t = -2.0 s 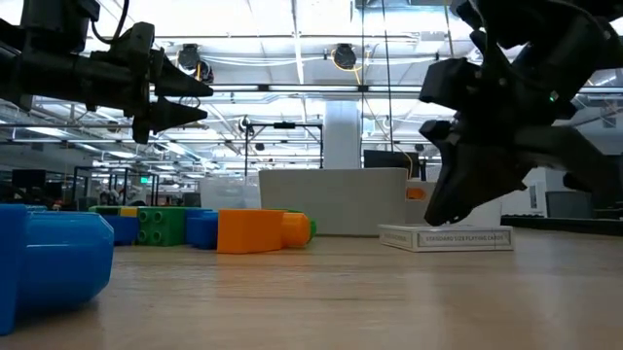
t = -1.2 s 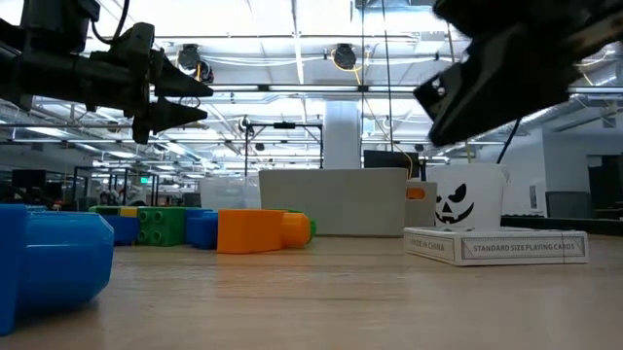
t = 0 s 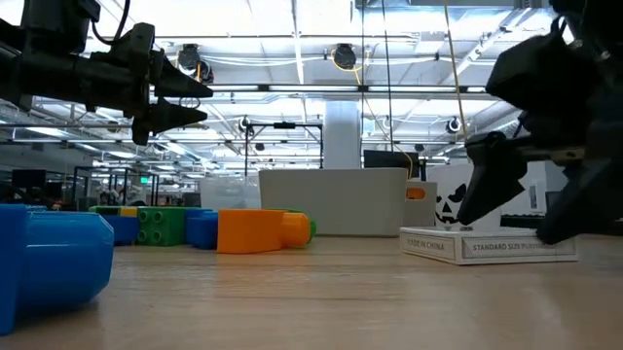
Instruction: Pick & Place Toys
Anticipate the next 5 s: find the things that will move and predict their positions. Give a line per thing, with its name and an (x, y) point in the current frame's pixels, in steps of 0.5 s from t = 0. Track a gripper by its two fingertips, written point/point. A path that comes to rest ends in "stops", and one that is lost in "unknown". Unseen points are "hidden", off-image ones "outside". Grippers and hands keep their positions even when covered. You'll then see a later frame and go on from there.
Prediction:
white playing card box: (489, 245) (485, 245) (481, 244) (448, 190) (394, 88) (389, 55) (396, 48) (397, 35) (351, 47) (306, 60) (260, 72)
robot's left gripper: (208, 113)/(213, 91) (208, 113)/(213, 91) (208, 113)/(213, 91) (208, 112)/(213, 86) (253, 50)/(252, 14) (347, 47)/(360, 17) (355, 53)/(371, 25) (352, 46)/(369, 17) (363, 45)/(373, 12) (348, 34)/(350, 25) (259, 74)/(264, 74)
robot's right gripper: (524, 239)/(455, 227) (521, 248)/(454, 235) (528, 284)/(450, 264) (509, 231)/(451, 222) (387, 98)/(382, 72) (390, 78)/(391, 47) (396, 72)/(398, 40) (399, 60)/(401, 29) (387, 53)/(391, 28) (380, 54)/(388, 37) (378, 68)/(387, 51)

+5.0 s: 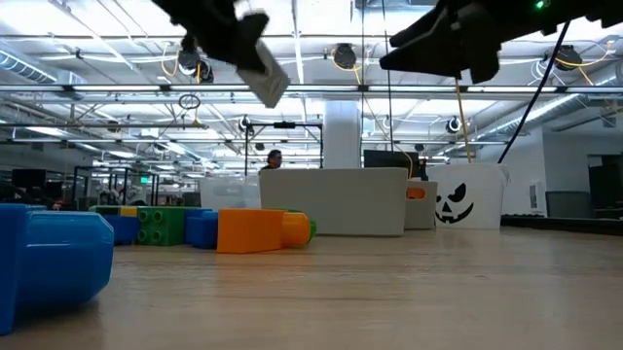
white playing card box: (260, 72) (254, 159) (247, 193) (241, 198) stops
robot's left gripper: (259, 74)/(264, 74) (260, 148)/(265, 150) (256, 138)/(274, 147) (222, 73)/(234, 59) outside/(10, 77) outside outside outside outside outside outside
robot's right gripper: (378, 68)/(387, 51) (374, 93)/(382, 75) (375, 99)/(383, 81) (376, 99)/(384, 82) (376, 80)/(385, 68) (378, 68)/(384, 58) stops

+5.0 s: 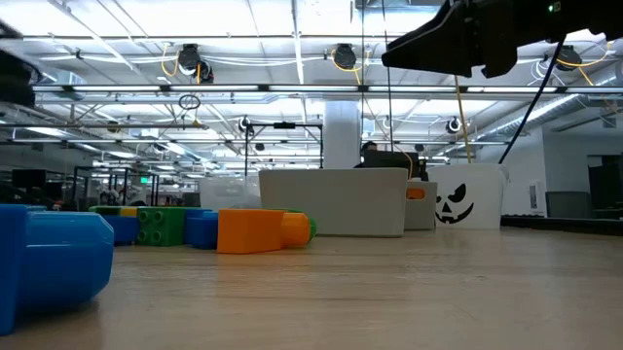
red toy block: hidden hidden hidden (93, 116) (239, 39) (320, 32) (334, 36) (334, 52) (339, 97) (344, 142) hidden
robot's left gripper: outside outside outside (114, 116)/(133, 99) (261, 48)/(274, 25) (343, 37)/(349, 11) (349, 36)/(355, 10) (349, 34)/(354, 6) (332, 7)/outside (302, 43)/(315, 7) (295, 72)/(308, 44)
robot's right gripper: (379, 64)/(385, 55) (379, 61)/(385, 53) (379, 61)/(385, 53) (378, 54)/(382, 51) (370, 49)/(362, 56) (337, 48)/(334, 73) (321, 23)/(317, 58) (317, 26)/(315, 43) (316, 33)/(315, 50) (329, 170)/(335, 172) (330, 160)/(337, 163)

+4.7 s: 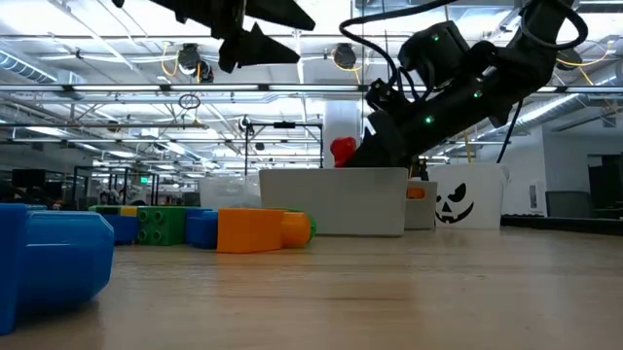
bright green toy block: (111, 222) (111, 222) (111, 222) (111, 222) (111, 222) (116, 222) (170, 174) (234, 186) (297, 215) (321, 227) (317, 227)
robot's left gripper: (300, 59)/(314, 28) (255, 107)/(267, 90) (150, 166)/(155, 166) (121, 211)/(122, 214) (123, 227)/(123, 232) (138, 224)/(143, 227) (168, 186)/(173, 185) (272, 67)/(274, 60) (274, 68)/(277, 58) (276, 96)/(284, 79) (276, 97)/(285, 78)
robot's right gripper: (333, 179)/(339, 181) (330, 130)/(337, 137) (333, 107)/(337, 117) (334, 105)/(337, 117) (334, 105)/(337, 116) (334, 105)/(337, 117) (334, 105)/(337, 117) (331, 75)/(330, 95) (339, 114)/(334, 130) (317, 223)/(324, 215) (329, 236)/(334, 230)

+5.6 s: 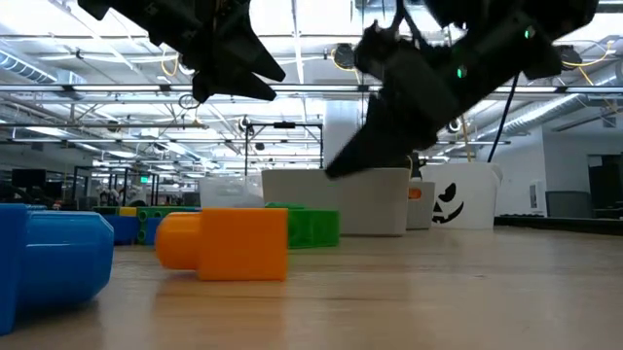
bright green toy block: (307, 228) (304, 227) (302, 227) (302, 214) (302, 134) hidden hidden hidden hidden hidden hidden
robot's left gripper: (276, 97)/(285, 78) (276, 97)/(285, 78) (276, 96)/(285, 78) (276, 96)/(285, 78) (276, 96)/(285, 78) (276, 96)/(285, 78) (276, 97)/(285, 78) (276, 105)/(285, 86) (288, 172)/(306, 149) (279, 209)/(301, 196) (275, 183)/(286, 168)
robot's right gripper: (325, 177)/(327, 178) (331, 182)/(327, 179) (319, 221)/(314, 198) (311, 217)/(308, 210) (306, 181)/(306, 181) (324, 119)/(324, 119) (351, 176)/(355, 171) (360, 75)/(363, 85) (385, 57)/(380, 70) (384, 51)/(379, 65) (383, 51)/(379, 64)

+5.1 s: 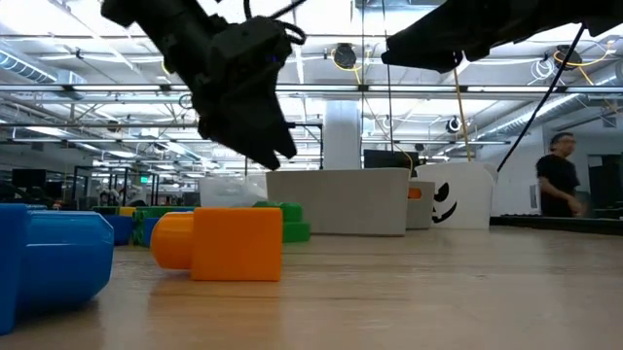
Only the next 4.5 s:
green stepped toy block: (279, 222) (281, 222) (283, 222) (292, 167) (300, 112) hidden hidden hidden hidden hidden
robot's left gripper: (277, 169)/(291, 156) (272, 205)/(290, 201) (270, 240)/(288, 238) (290, 199)/(299, 194) (308, 117)/(319, 109) (315, 155)/(331, 146) (278, 103)/(291, 80) (123, 108)/(126, 86) outside outside

